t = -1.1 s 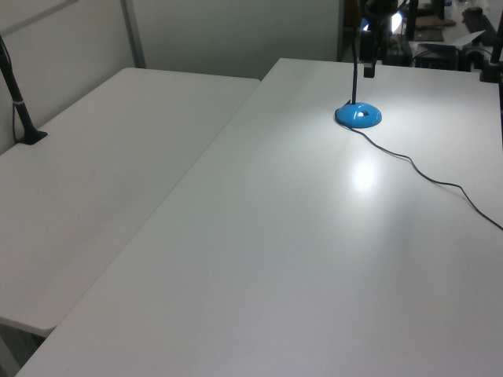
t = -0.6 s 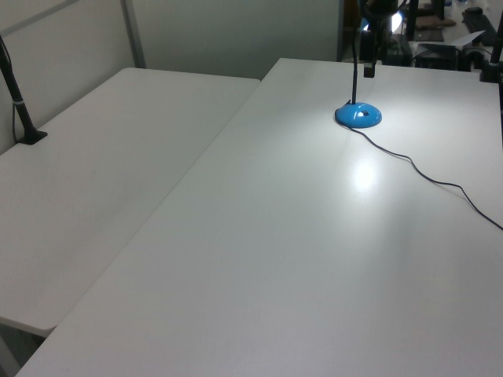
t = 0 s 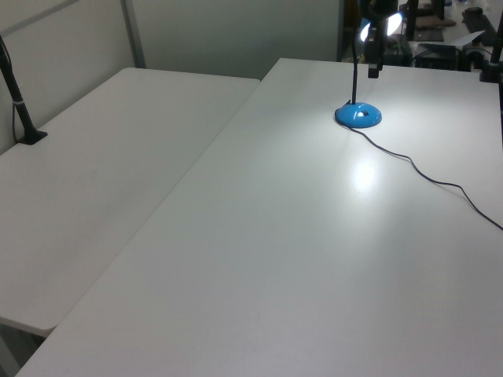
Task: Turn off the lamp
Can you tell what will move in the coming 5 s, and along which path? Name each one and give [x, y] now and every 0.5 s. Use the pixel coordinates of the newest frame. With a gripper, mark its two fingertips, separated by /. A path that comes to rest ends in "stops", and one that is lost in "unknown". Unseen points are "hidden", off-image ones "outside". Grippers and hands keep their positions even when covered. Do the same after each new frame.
gripper: [377, 70]/[373, 78] [377, 72]/[377, 72] [373, 68]/[373, 68] [374, 103]/[374, 103] [371, 115]/[371, 115] [371, 112]/[371, 112] [367, 111]/[367, 111] [367, 114]/[367, 114] [368, 115]/[368, 115] [366, 124]/[366, 124] [348, 115]/[347, 116]

